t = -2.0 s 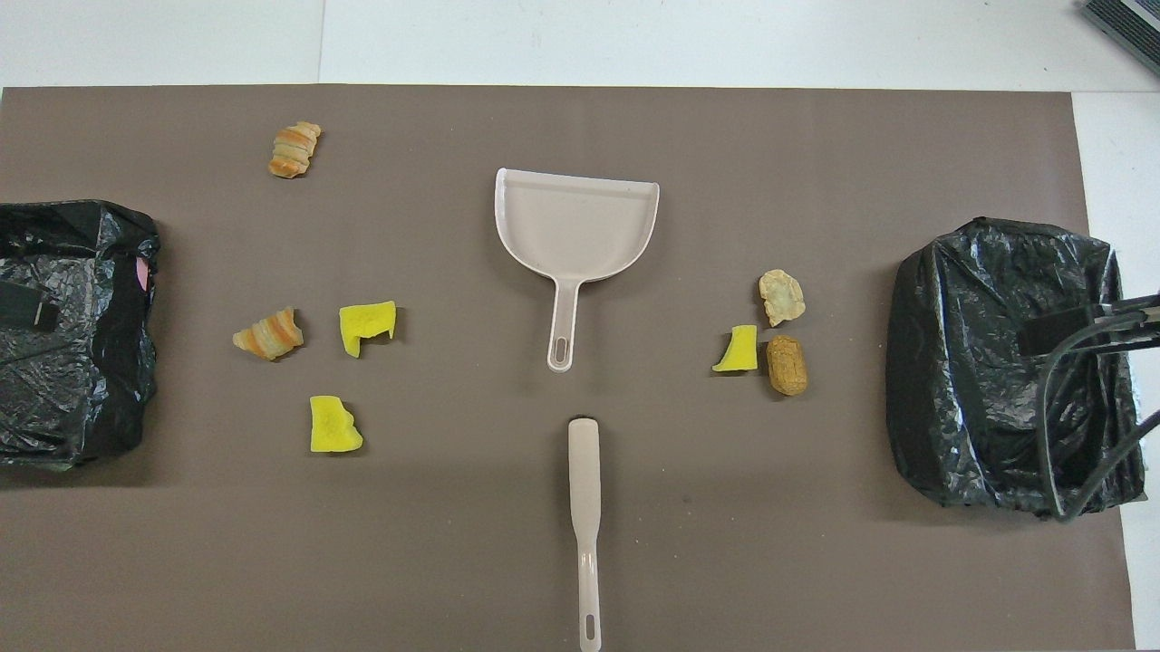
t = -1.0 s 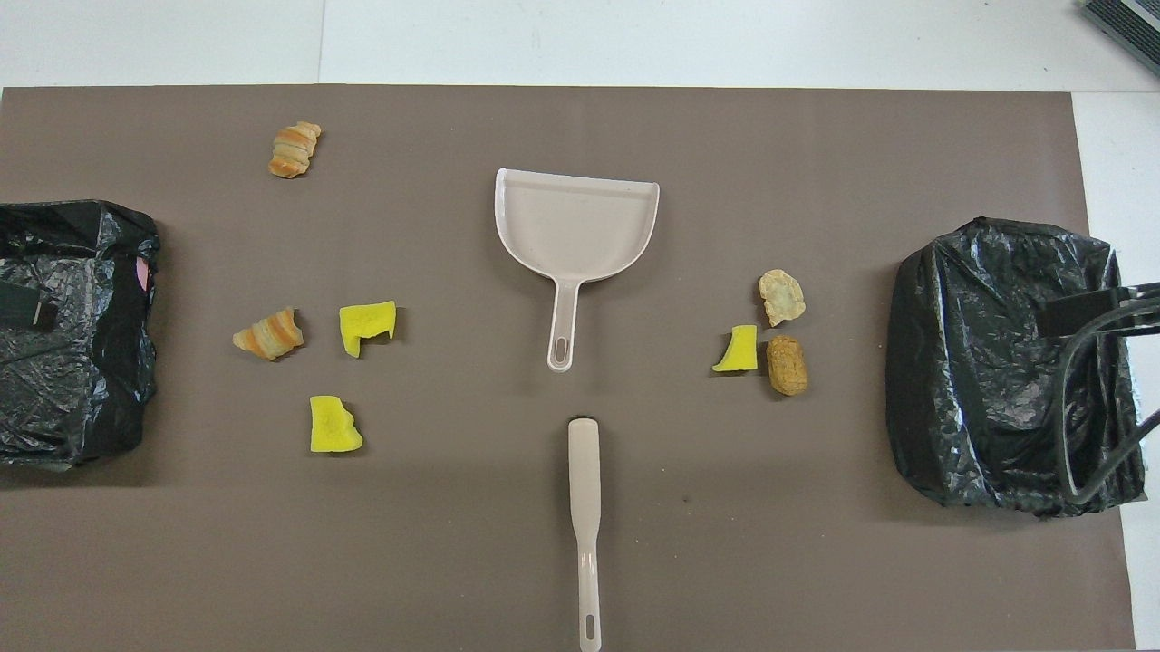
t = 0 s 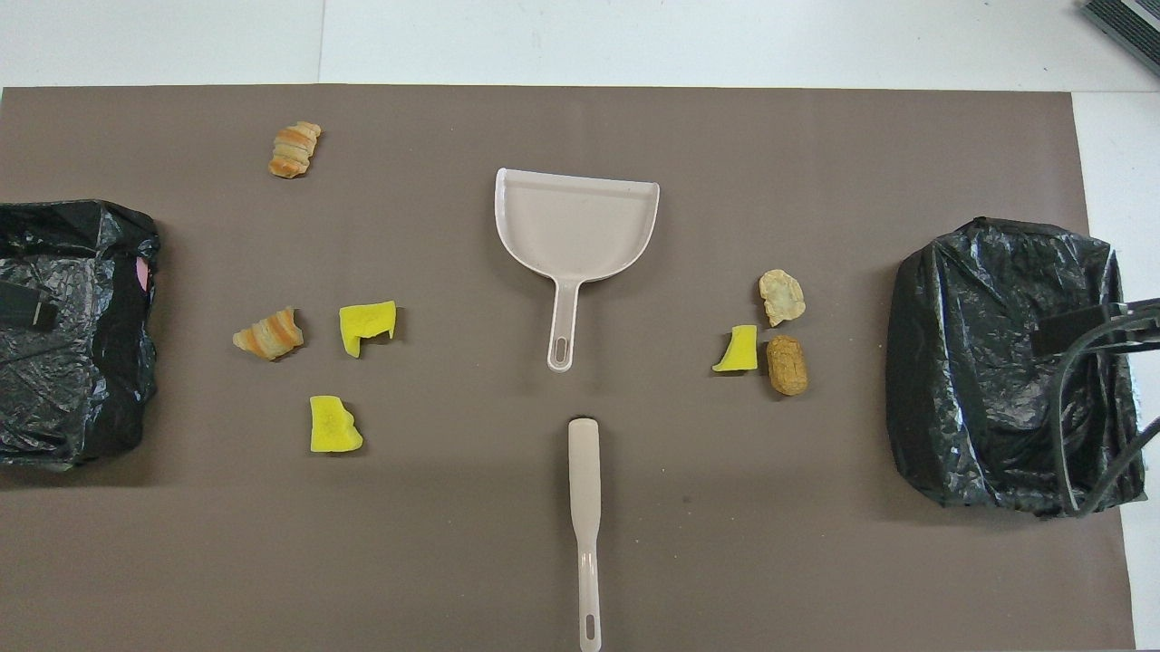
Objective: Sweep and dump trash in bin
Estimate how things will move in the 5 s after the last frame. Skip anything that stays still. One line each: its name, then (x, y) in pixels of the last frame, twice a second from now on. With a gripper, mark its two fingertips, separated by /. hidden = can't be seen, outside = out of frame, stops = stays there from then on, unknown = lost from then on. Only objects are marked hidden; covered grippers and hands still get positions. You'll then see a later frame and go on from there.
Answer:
beige hand brush: (585, 529) (585, 529) (585, 529) (585, 529) (585, 529) (585, 529) (585, 529) (585, 529) (586, 531) (584, 532) (482, 509)
robot's left gripper: (50, 316)/outside (93, 319)/outside (186, 355)/(81, 326) (369, 438)/(275, 414) (499, 483)/(413, 471) (580, 540)/(504, 534) (611, 569)/(540, 561) (615, 587)/(551, 577) (600, 586)/(563, 581) (583, 587)/(564, 585) (499, 569)/(478, 569)
robot's right gripper: (1145, 336)/(1039, 343) (1140, 335)/(1034, 344) (1139, 335)/(1034, 344) (1139, 335)/(1034, 343) (1137, 335)/(1032, 343) (1132, 337)/(1027, 346) (1070, 306)/(968, 318) (935, 227)/(841, 235) (852, 225)/(767, 229) (748, 257)/(668, 246) (679, 278)/(607, 260)

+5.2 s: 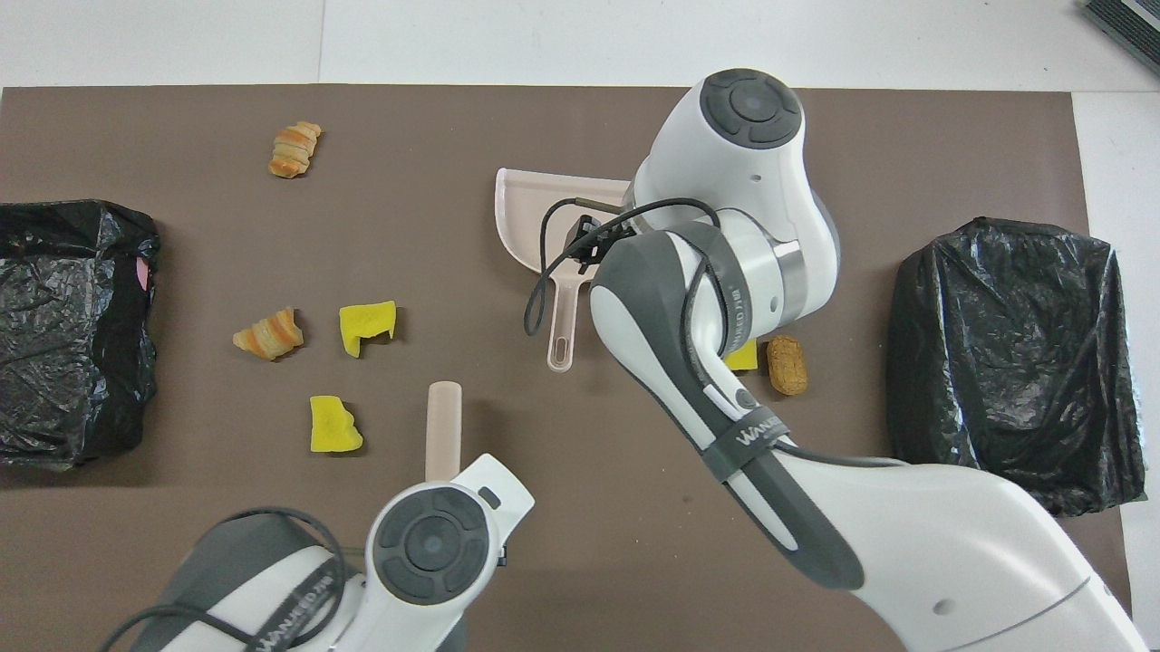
beige dustpan: (575, 244) (575, 244) (575, 244) (577, 244) (574, 229) (604, 213) (629, 215) (621, 274) (584, 336) (562, 371) (553, 390)
beige hand brush: (440, 500) (326, 452) (221, 399) (216, 389) (229, 399) (256, 409) (265, 404) (253, 296) (218, 194) (214, 156) (224, 155)
striped croissant piece: (268, 335) (268, 335) (268, 335) (269, 335) (283, 344) (323, 366) (339, 373) stops
robot's left gripper: (446, 553)/(424, 554) (334, 518)/(310, 523) (235, 443)/(212, 448) (226, 437)/(205, 437) (222, 452)/(203, 446) (249, 464)/(231, 458) (242, 418)/(223, 411) (227, 299)/(209, 290) (182, 220)/(164, 210) (203, 199)/(187, 189) (206, 204)/(190, 194)
robot's right gripper: (648, 289)/(579, 270) (598, 318)/(532, 301) (596, 332)/(534, 318) (572, 332)/(546, 325) (572, 313)/(549, 309) (653, 309)/(628, 315) (729, 322)/(709, 339) (730, 340)/(718, 363) (677, 366)/(671, 389) (663, 382)/(659, 405) (658, 408)/(652, 431)

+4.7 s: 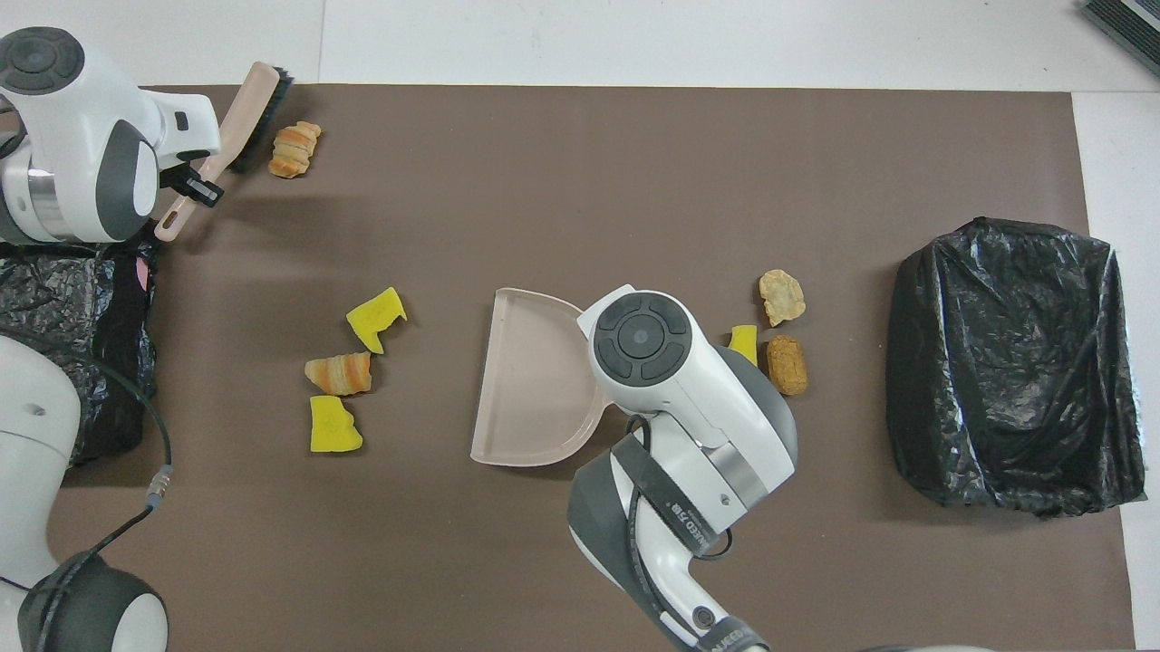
beige dustpan: (560, 382) (548, 395) (542, 400) (541, 406) (539, 412) (541, 418) (537, 430) stops
beige hand brush: (223, 149) (225, 160) (224, 168) (233, 238) (258, 322) (283, 361) (337, 394) (380, 413) (429, 437) (458, 445) (434, 431)
striped croissant piece: (295, 149) (299, 155) (301, 162) (316, 229) (341, 315) (361, 350) (390, 365) (420, 373) (464, 398) hidden (476, 393)
striped croissant piece: (339, 373) (339, 373) (339, 373) (339, 373) (340, 375) (350, 398) (384, 421) (417, 438) (453, 469) (482, 464) (475, 464)
notched yellow sponge scrap: (375, 319) (375, 319) (375, 319) (375, 319) (378, 321) (407, 342) (430, 354) (454, 364) (508, 366) (524, 371) (522, 369)
yellow sponge scrap: (333, 426) (333, 426) (333, 426) (333, 426) (334, 428) (336, 448) (337, 455) (337, 455) hidden hidden (337, 455)
robot's left gripper: (208, 198)/(192, 188) (202, 205)/(189, 193) (181, 234)/(170, 220) (195, 291)/(186, 278) (219, 370)/(212, 356) (262, 419)/(251, 407) (325, 444)/(308, 439) (406, 477)/(387, 473) (430, 489)/(411, 485) (459, 497)/(440, 494) (420, 483)/(399, 480)
robot's right gripper: (662, 388)/(658, 412) (651, 421)/(644, 444) (652, 420)/(644, 443) (652, 426)/(644, 449) (649, 432)/(642, 456) (652, 438)/(645, 462) (645, 446)/(640, 470) stops

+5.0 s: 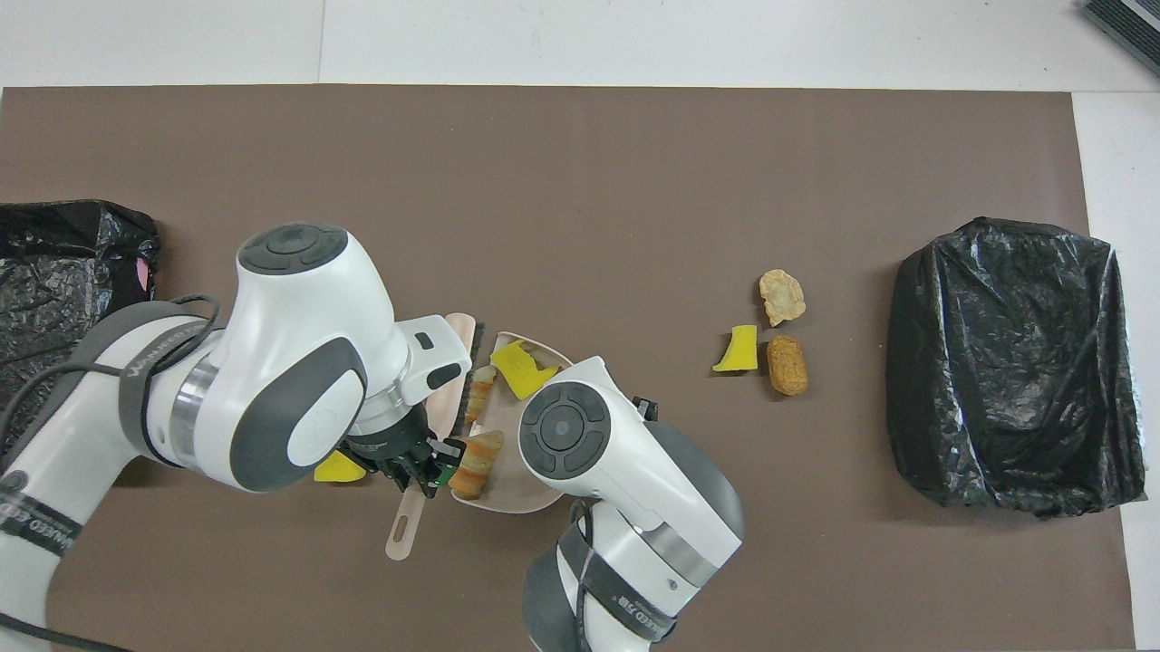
beige dustpan: (535, 433) (535, 433) (513, 442) stops
beige hand brush: (435, 431) (374, 433) (276, 489) (279, 505) (345, 507) (402, 507) (413, 477) (356, 429) (375, 455) (410, 483) (391, 462)
striped croissant piece: (477, 393) (459, 389) (443, 391) (442, 391) (442, 391) (443, 390) (444, 389) (443, 391) (455, 405) (484, 435) (493, 442)
striped croissant piece: (475, 464) (473, 464) (452, 471) (451, 471) (451, 471) (489, 475) (517, 478) stops
notched yellow sponge scrap: (522, 369) (522, 369) (504, 377) (504, 377) (504, 377) (504, 377) (504, 377) (504, 377) (504, 377) (524, 408) (531, 418)
yellow sponge scrap: (337, 455) hidden (337, 455) (337, 455) (379, 449) (435, 447) (468, 434) (466, 427) (469, 441) (472, 473) (472, 480)
robot's left gripper: (422, 484)/(401, 480) (322, 509)/(299, 509) (289, 545)/(267, 549) (304, 550)/(284, 557) (370, 552)/(350, 557) (450, 552)/(430, 556) (425, 528)/(404, 527) (347, 474)/(328, 470) (355, 501)/(339, 492) (395, 539)/(380, 528) (379, 510)/(360, 503)

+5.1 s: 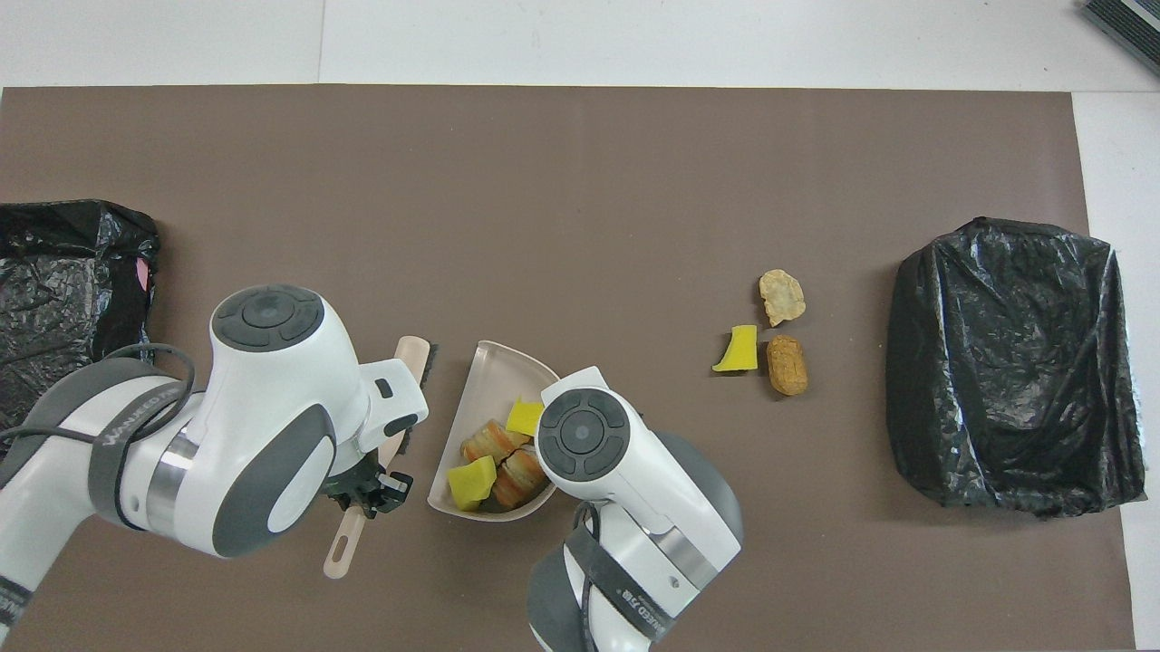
beige dustpan: (513, 442) (524, 424) (616, 346) (730, 293) (877, 276) (986, 289) (1127, 331) (1140, 342) (1146, 346) stops
beige hand brush: (381, 453) (343, 446) (383, 493) (459, 559) (507, 601) stops
striped croissant piece: (493, 442) (502, 422) (585, 348) (694, 297) (838, 276) (945, 291) (1091, 335) (1090, 348) (1052, 356) (1000, 353) (995, 351)
striped croissant piece: (520, 476) (533, 458) (620, 391) (732, 344) (874, 325) (984, 338) (1135, 374) (1132, 388) (1108, 395) (1067, 391) (1055, 380)
notched yellow sponge scrap: (531, 418) (544, 400) (643, 330) (755, 281) (898, 264) (1005, 277) (1146, 310) (1141, 318) (1103, 321) (1054, 321) (1057, 317)
yellow sponge scrap: (471, 480) (478, 460) (560, 389) (672, 339) (820, 317) (930, 331) (1074, 377) (1072, 393) (1038, 398) (1013, 398) (1011, 397)
robot's left gripper: (373, 507)/(353, 501) (348, 505)/(325, 505) (404, 560)/(381, 560) (494, 630)/(472, 631) outside outside outside outside outside (533, 537)/(459, 534) (403, 400)/(322, 395)
robot's right gripper: (624, 462)/(616, 485) (649, 435)/(640, 458) (755, 382)/(745, 406) (914, 335)/(905, 359) (1099, 341)/(1090, 364) outside outside outside outside outside outside

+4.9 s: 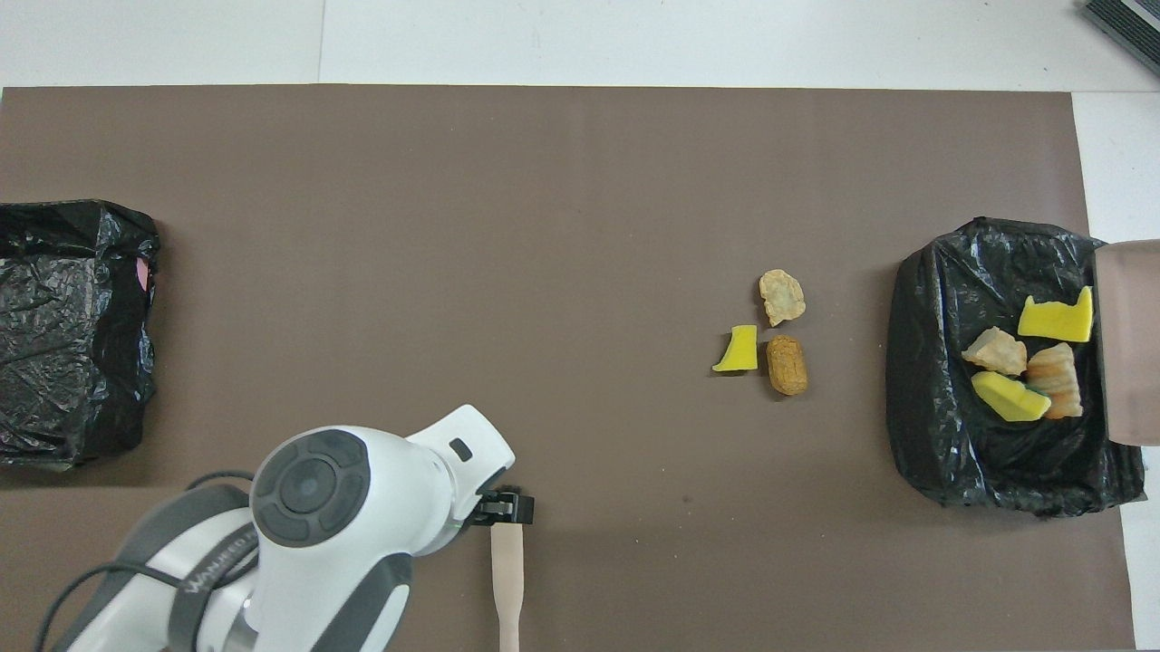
beige dustpan: (1155, 344) (1152, 340) (1004, 308) (803, 282) (707, 276) (580, 265) (509, 270) stops
robot's left gripper: (425, 422)/(344, 416) (268, 331)/(181, 321) (129, 322)/(27, 310) (115, 318)/(10, 306) (102, 322)/outside (112, 324)/(6, 311) (104, 324)/outside (109, 329)/(3, 316) (106, 329)/outside (106, 327)/outside (192, 288)/(95, 269)
robot's right gripper: outside outside (1128, 340)/(1110, 371) (870, 358)/(846, 377) (683, 359)/(657, 365) (542, 360)/(518, 360) (510, 362)/(486, 361) (513, 361)/(490, 360) (538, 347)/(475, 346) (556, 362)/(482, 363) (575, 448)/(493, 453)

